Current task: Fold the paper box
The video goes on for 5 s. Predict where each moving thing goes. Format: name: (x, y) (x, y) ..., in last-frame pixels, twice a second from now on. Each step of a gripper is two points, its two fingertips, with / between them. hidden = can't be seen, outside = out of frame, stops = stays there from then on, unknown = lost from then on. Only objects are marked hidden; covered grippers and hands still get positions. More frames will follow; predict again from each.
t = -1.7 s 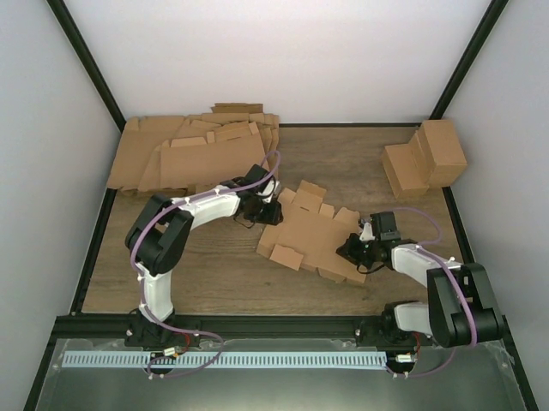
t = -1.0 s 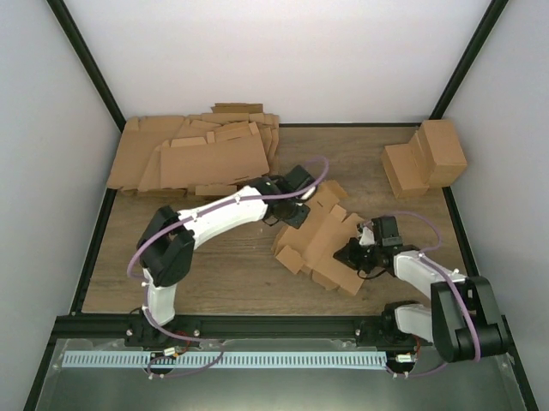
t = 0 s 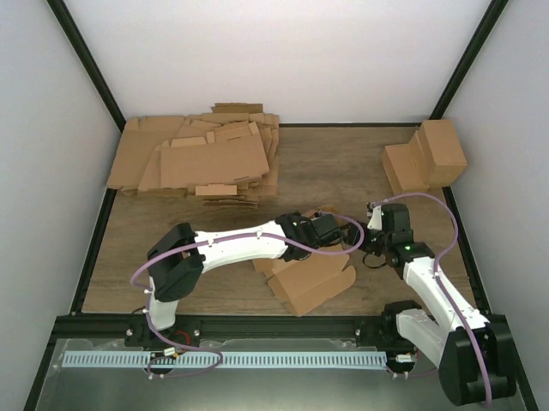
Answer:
brown cardboard box blank: (305, 260) (303, 257) (301, 253) (299, 249) (296, 251) (297, 257) (300, 260) (301, 266) (300, 266) (297, 260) (290, 251)
robot's left gripper: (290, 222)/(290, 223) (289, 218)/(290, 218) (289, 214)/(290, 214) (290, 214)/(290, 215) (291, 218)/(291, 218) (288, 224)/(289, 225) (287, 227)/(287, 228) (286, 231)/(286, 232) (285, 232)/(285, 234) (281, 225)/(282, 228) (277, 215)/(277, 218)
robot's right gripper: (339, 230)/(349, 234) (333, 224)/(346, 225) (329, 225)/(335, 225) (331, 228)/(331, 228) (335, 237)/(335, 237) (332, 241)/(332, 241) (327, 239)/(327, 239) (324, 248)/(324, 249) (326, 243)/(335, 244) (322, 249)/(331, 251) (317, 255)/(324, 258)

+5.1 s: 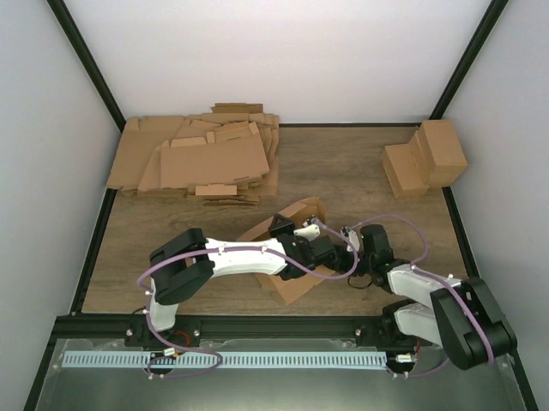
brown cardboard box blank: (288, 249) (285, 247) (281, 245) (280, 238) (280, 230) stops
robot's left gripper: (277, 215)/(278, 217) (278, 219)/(279, 222) (275, 222)/(276, 224) (268, 211)/(269, 213) (267, 200)/(268, 202) stops
robot's right gripper: (315, 257)/(323, 260) (312, 255)/(317, 258) (310, 250)/(314, 253) (305, 242)/(310, 244) (305, 233)/(310, 235) (311, 219)/(320, 220) (322, 201)/(341, 201) (316, 203)/(334, 201) (306, 191)/(316, 188) (299, 191)/(305, 189) (304, 191)/(304, 191)

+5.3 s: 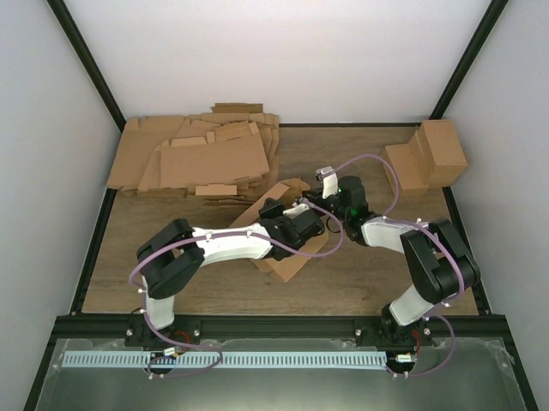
brown cardboard box blank: (280, 229) (278, 237) (279, 243) (279, 249) (277, 252) (275, 253) (278, 256) (283, 256) (283, 256) (285, 257) (288, 259)
robot's left gripper: (268, 199)/(269, 201) (270, 201)/(270, 202) (271, 208)/(272, 209) (271, 214)/(272, 216) (272, 218)/(273, 219) stops
robot's right gripper: (303, 193)/(304, 193) (305, 202)/(305, 202) (303, 209)/(304, 209) (304, 220)/(304, 220) (300, 230)/(302, 229) (299, 234)/(302, 232) (298, 236)/(306, 233) (311, 235)/(323, 231) (328, 220)/(339, 219) (314, 217)/(320, 217) (305, 220)/(308, 219)

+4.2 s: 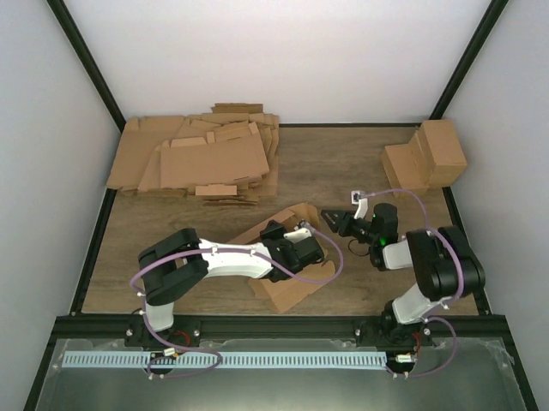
brown cardboard box blank: (283, 256) (286, 258) (289, 259) (290, 261) (288, 261) (281, 252) (274, 236) (275, 240) (279, 250) (289, 252) (293, 254)
robot's left gripper: (272, 221)/(273, 223) (273, 222)/(274, 223) (273, 222)/(274, 224) (280, 223)/(280, 224) (284, 227)/(284, 227) (277, 217)/(277, 217) (273, 209)/(273, 210) (273, 212)/(273, 213) (273, 214)/(273, 215) (273, 209)/(276, 219) (256, 208)/(268, 225)
robot's right gripper: (323, 212)/(330, 212) (310, 216)/(315, 215) (300, 224)/(304, 222) (298, 230)/(302, 226) (304, 230)/(312, 225) (299, 221)/(306, 216) (289, 213)/(297, 208) (285, 218)/(297, 209) (288, 215)/(297, 208) (298, 212)/(300, 211) (300, 213)/(302, 212)

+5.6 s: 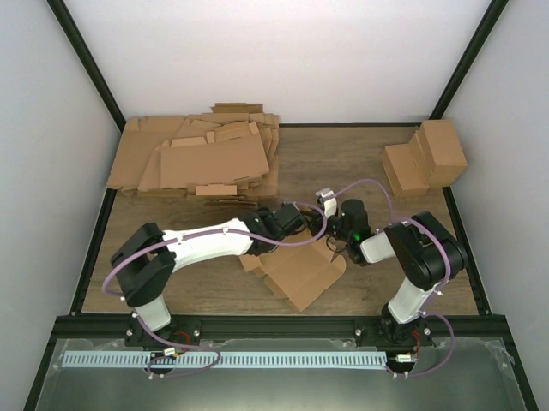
brown cardboard box blank: (293, 255) (294, 248) (287, 243) (286, 242) stops
robot's right gripper: (299, 213)/(301, 212) (298, 213)/(305, 209) (301, 223)/(318, 218) (321, 242)/(342, 252) (315, 254)/(332, 268) (303, 247)/(319, 259) (314, 239)/(336, 245) (315, 217)/(339, 216) (308, 206)/(325, 202) (302, 200)/(316, 196) (301, 199)/(313, 195)

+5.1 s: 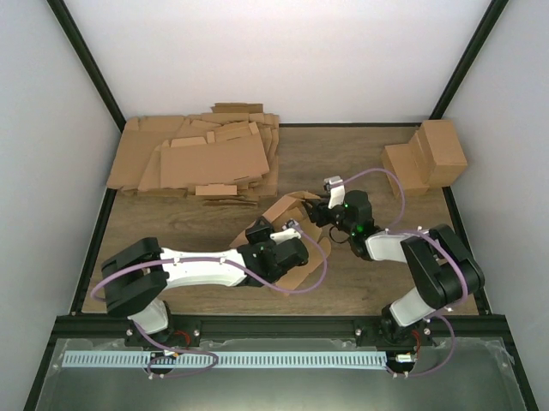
brown cardboard box blank: (283, 241) (282, 241) (286, 244) (287, 250) (285, 252) (284, 252) (287, 258) (284, 252) (279, 241) stops
robot's left gripper: (261, 218)/(262, 218) (261, 218)/(261, 219) (262, 222)/(263, 222) (264, 222)/(264, 223) (266, 225)/(266, 225) (267, 230)/(267, 230) (261, 235)/(261, 236) (259, 227)/(259, 227) (254, 218)/(254, 219) (255, 218)/(255, 218) (263, 216)/(264, 216)
robot's right gripper: (302, 201)/(314, 197) (305, 201)/(313, 198) (307, 206)/(307, 206) (310, 213)/(311, 213) (308, 226)/(310, 226) (308, 234)/(309, 234) (310, 226)/(321, 223) (316, 224)/(329, 225) (312, 256)/(332, 266) (304, 260)/(319, 272) (298, 254)/(310, 265)

